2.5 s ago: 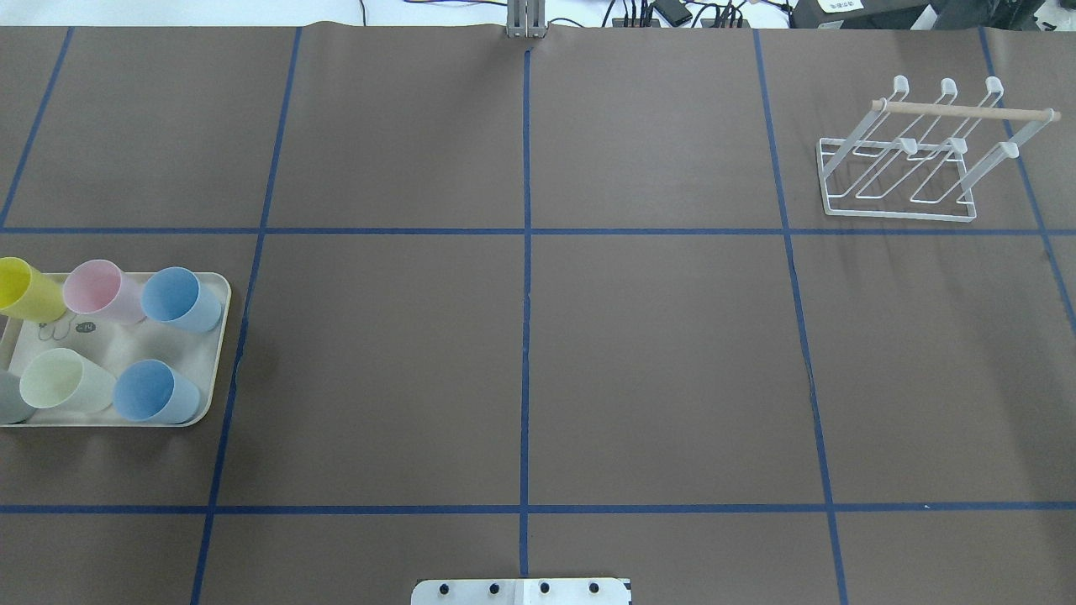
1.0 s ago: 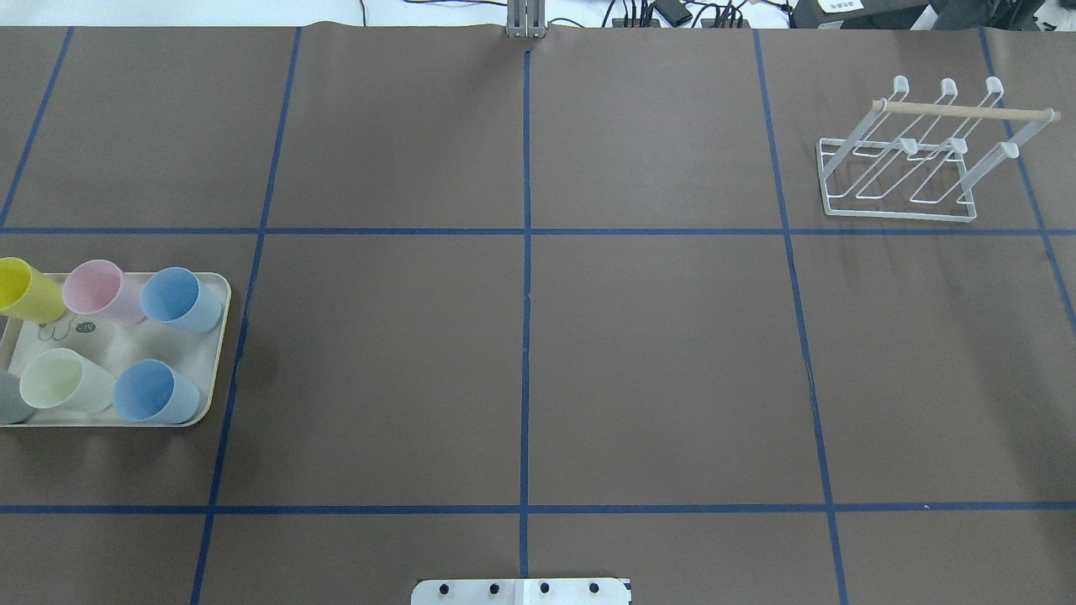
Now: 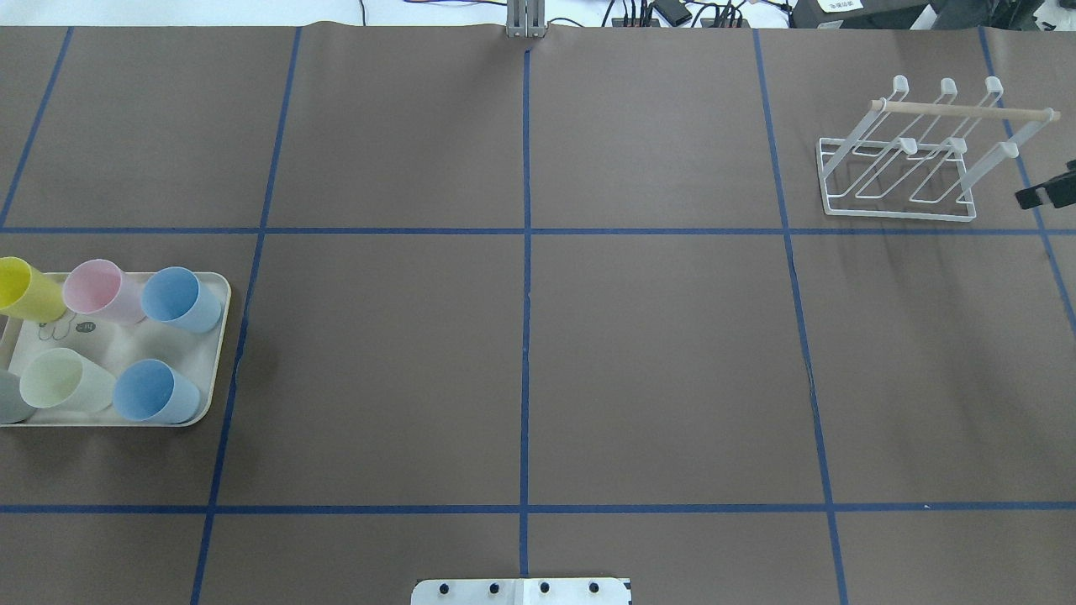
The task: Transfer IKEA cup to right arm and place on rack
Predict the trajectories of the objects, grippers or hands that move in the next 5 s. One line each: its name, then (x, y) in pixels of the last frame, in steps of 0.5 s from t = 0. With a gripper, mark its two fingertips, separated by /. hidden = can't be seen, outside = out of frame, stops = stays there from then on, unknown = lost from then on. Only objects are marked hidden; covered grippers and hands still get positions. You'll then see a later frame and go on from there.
yellow cup: (29, 291) (29, 291) (29, 291) (29, 291) (29, 291) (29, 291) (29, 291) (30, 291) (19, 278) (0, 244) (8, 197)
robot's left gripper: outside outside outside outside outside outside outside/(4, 276) outside/(6, 283) outside outside outside
robot's right gripper: (995, 198)/(1040, 169) (761, 193)/(796, 159) (629, 193)/(662, 156) (529, 198)/(568, 161) (484, 215)/(518, 177) (472, 229)/(507, 189) (476, 233)/(511, 192) (477, 236)/(513, 196) (472, 241)/(510, 198) (455, 254)/(492, 210) (456, 276)/(486, 222)

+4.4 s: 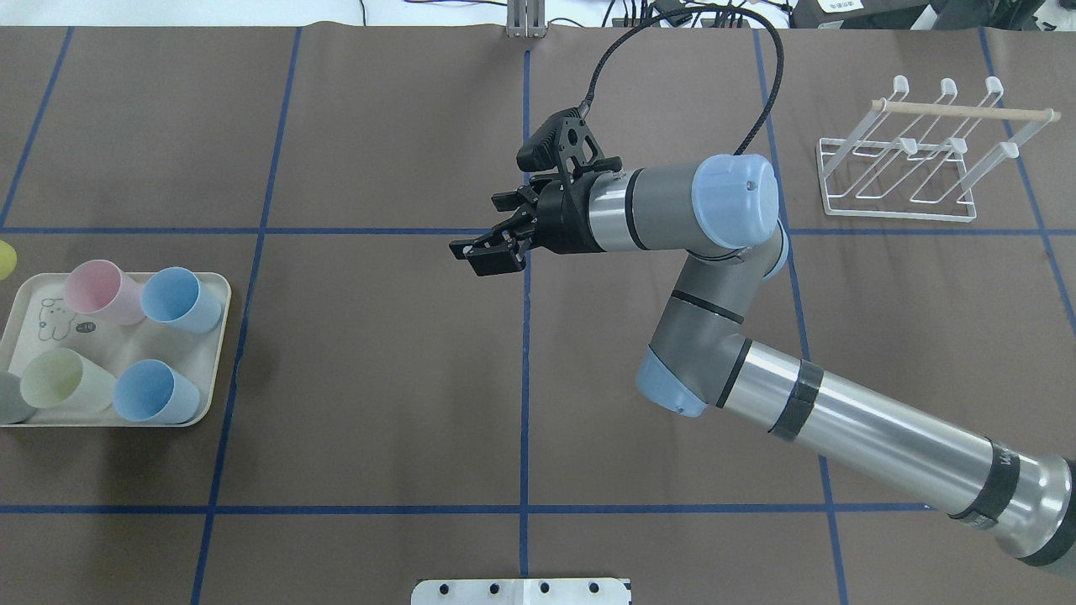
yellow cup: (0, 259) (0, 210) (47, 174) (223, 190) (363, 221) (409, 245) (416, 254) stops
robot's left gripper: outside outside outside (187, 196)/(188, 195) (344, 236)/(345, 234) (383, 264)/(383, 263) (384, 265)/(385, 264) (388, 273)/(389, 272) (389, 274)/(390, 273) (382, 277)/(395, 264) (336, 263)/(373, 222)
robot's right gripper: (457, 250)/(495, 206) (456, 270)/(488, 219) (453, 288)/(479, 228) (438, 297)/(467, 235) (427, 303)/(456, 237) (422, 308)/(449, 240) (419, 311)/(446, 243) (417, 311)/(443, 245) (415, 301)/(435, 252) stops

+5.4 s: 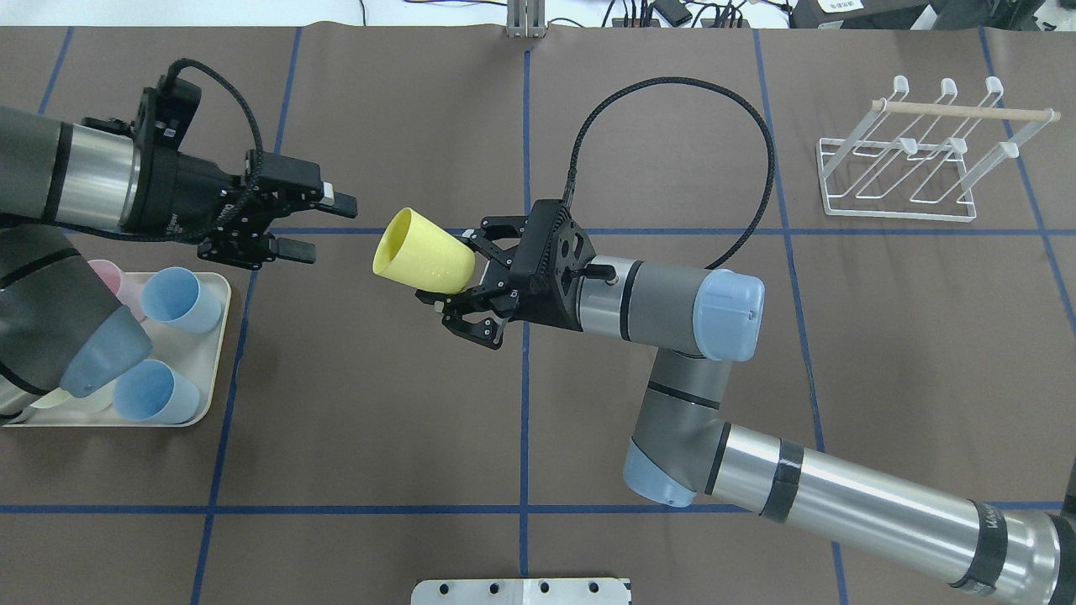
yellow cup: (425, 254) (453, 205) (499, 166) hidden hidden hidden (970, 25) (966, 55) (961, 76) (953, 91) (944, 94)
robot's left gripper: (279, 234)/(318, 200) (155, 213)/(198, 201) outside/(25, 171) outside outside stops
robot's right gripper: (430, 275)/(452, 227) (486, 224)/(509, 173) (642, 143)/(651, 84) (827, 35)/outside outside outside (1012, 15)/outside (1012, 42)/(973, 14) (1002, 62)/(963, 36) (994, 76)/(954, 51) (990, 80)/(946, 54)

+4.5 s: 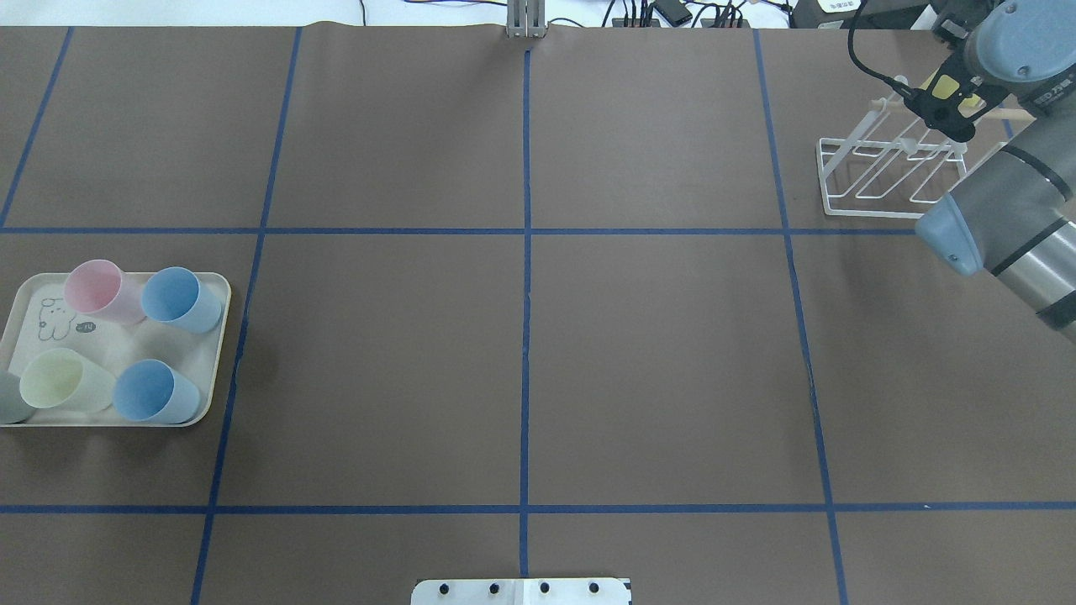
yellow cup: (953, 91) (944, 94) (935, 98) (926, 101) (926, 101) hidden (926, 101) stops
pink cup: (104, 292) (104, 292) (104, 292) (104, 292) (104, 292) (104, 292) (104, 292) (104, 292) (96, 287) (74, 267) (65, 222)
robot's left gripper: outside outside outside outside outside outside (11, 265)/(70, 267) (50, 284)/(97, 285) (70, 284)/(72, 284) (22, 255)/(24, 255) (23, 216)/(25, 216)
robot's right gripper: (994, 76)/(954, 51) (990, 80)/(946, 54) (988, 73)/(932, 40) (944, 50)/(896, 1) (843, 104)/(838, 31) (720, 192)/(745, 127) (663, 241)/(693, 182) (657, 247)/(686, 188) (656, 250)/(685, 190) (646, 262)/(674, 202) (607, 283)/(629, 223)

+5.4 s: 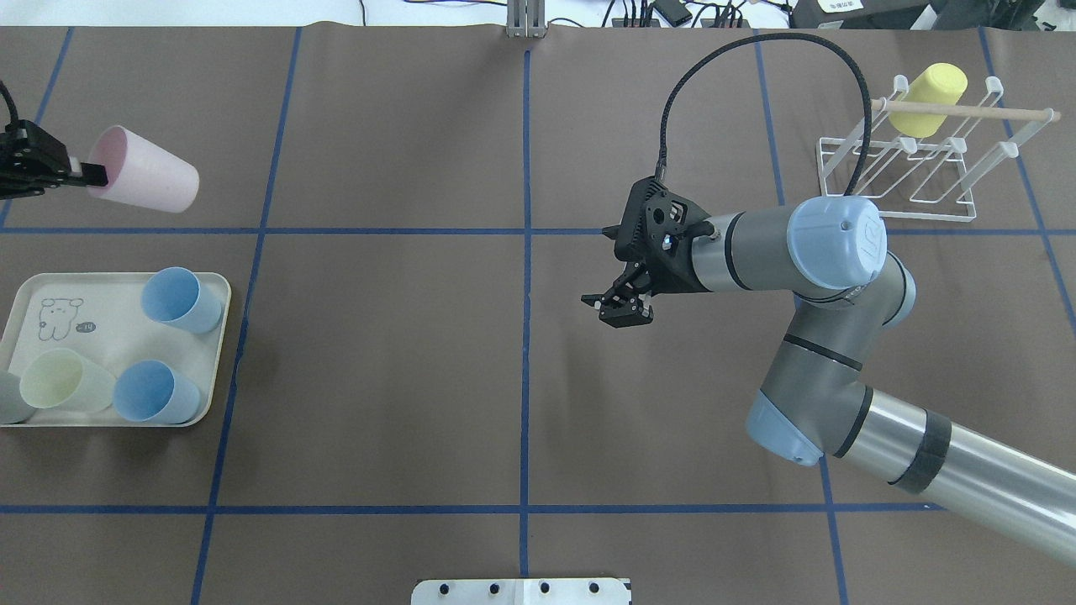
pink cup: (141, 170) (318, 215) (429, 251) (487, 280) (498, 294) (499, 300) (498, 300) (497, 299) (508, 283) (542, 245) (612, 185)
robot's left gripper: (108, 178)/(109, 177) (285, 210)/(286, 209) (411, 279)/(412, 278) (459, 296)/(460, 295) (460, 304)/(461, 303) (463, 312)/(464, 311) (462, 313)/(463, 312) (459, 313)/(466, 307) (414, 313)/(454, 274) (313, 281)/(357, 250) (175, 251)/(237, 242)
robot's right gripper: (586, 299)/(604, 238) (554, 322)/(576, 262) (537, 333)/(559, 270) (513, 343)/(536, 278) (509, 347)/(531, 281) (506, 347)/(527, 284) (501, 341)/(518, 289) (497, 339)/(514, 290) (503, 335)/(519, 287) (543, 284)/(561, 238) (607, 233)/(618, 183)

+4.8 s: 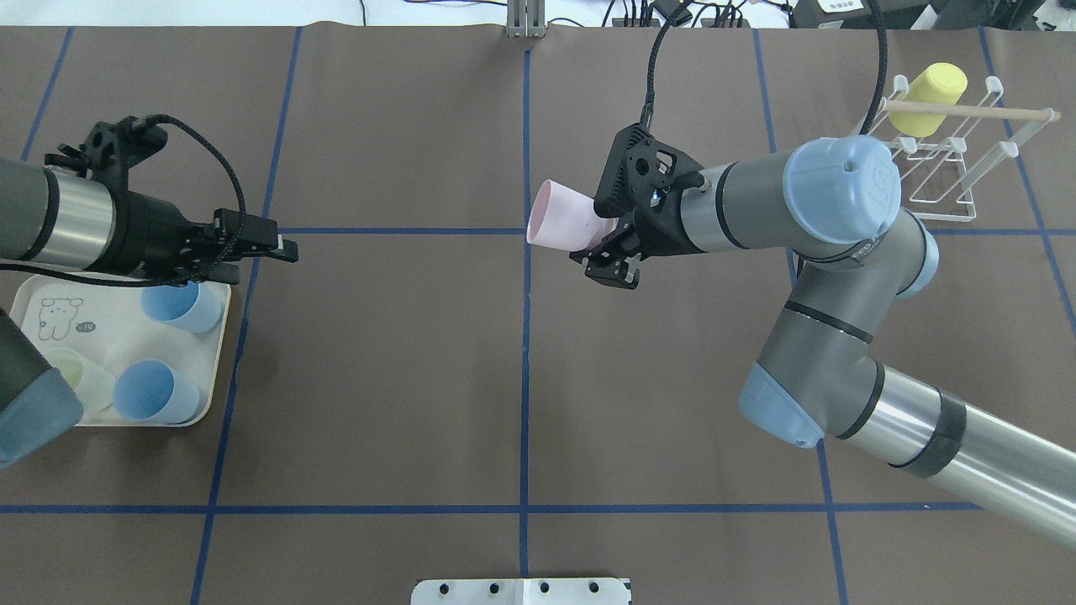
pink cup: (570, 218) (668, 139) (740, 81) hidden hidden hidden (906, 41) (898, 62) (891, 76) (885, 84) (879, 91)
robot's left gripper: (240, 271)/(294, 252) (61, 219)/(130, 224) outside/(10, 216) outside outside stops
robot's right gripper: (576, 256)/(591, 209) (659, 191)/(664, 139) (798, 82)/(788, 26) (909, 5)/outside outside (955, 11)/outside (945, 34)/(908, 5) (948, 54)/(911, 27) (938, 69)/(901, 42) (929, 77)/(892, 51) (934, 82)/(884, 49)

